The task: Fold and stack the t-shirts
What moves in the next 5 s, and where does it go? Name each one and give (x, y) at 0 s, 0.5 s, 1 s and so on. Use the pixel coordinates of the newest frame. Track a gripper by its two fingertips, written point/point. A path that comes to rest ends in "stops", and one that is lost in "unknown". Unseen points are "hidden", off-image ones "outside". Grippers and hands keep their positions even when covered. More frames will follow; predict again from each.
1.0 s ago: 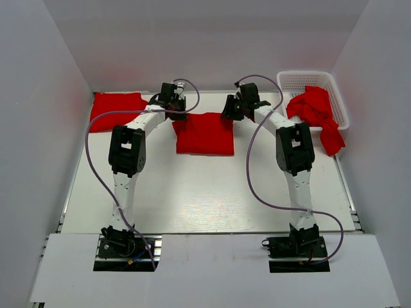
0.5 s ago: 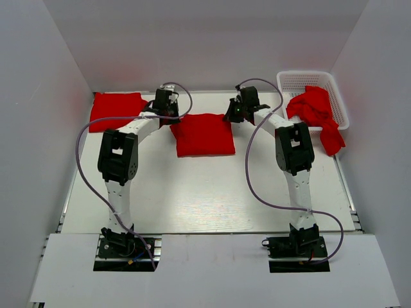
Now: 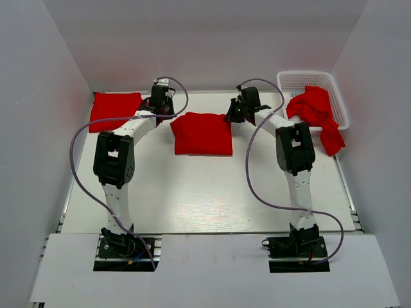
folded red t-shirt: (202, 134) (202, 134) (203, 134) (201, 132) (199, 130) (198, 128) (198, 128) (198, 128) (198, 128) (201, 128) (190, 124)
robot's left gripper: (170, 113)/(170, 113) (179, 114)/(184, 114) (185, 119)/(185, 119) (177, 109)/(177, 109) (173, 105)/(173, 105) (176, 111)/(176, 111) (162, 104)/(180, 102) (163, 119)/(181, 119) (168, 127)/(184, 128) (183, 126)/(183, 126) (174, 118)/(175, 118)
robot's right gripper: (225, 119)/(225, 119) (223, 118)/(223, 118) (223, 116)/(223, 116) (223, 116)/(223, 116) (223, 113)/(223, 113) (224, 111)/(225, 111) (225, 106)/(239, 108) (233, 123)/(249, 124) (237, 127)/(254, 128) (244, 131)/(262, 132) (253, 134)/(272, 136)

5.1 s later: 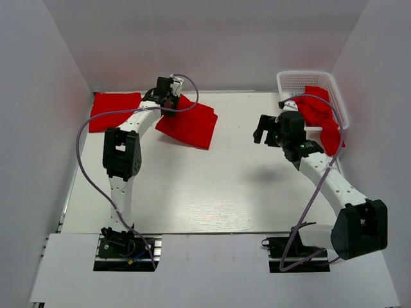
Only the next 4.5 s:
folded red t-shirt: (187, 123) (166, 111) (152, 104) (138, 101) (125, 101) (121, 107) (118, 111) stops
robot's left gripper: (171, 112)/(171, 112) (157, 93)/(158, 93) (143, 83)/(144, 84) (129, 83)/(130, 83) (114, 81)/(115, 81) (107, 90)/(107, 90) (85, 86)/(105, 91) (93, 90)/(113, 91) (147, 131)/(167, 129) (174, 170)/(196, 173)
robot's right gripper: (255, 134)/(274, 136) (259, 136)/(279, 138) (261, 137)/(281, 139) (260, 133)/(280, 135) (254, 131)/(274, 133) (252, 126)/(271, 128) (251, 121)/(270, 122) (251, 123)/(271, 125) (255, 145)/(273, 149) (258, 161)/(277, 165)

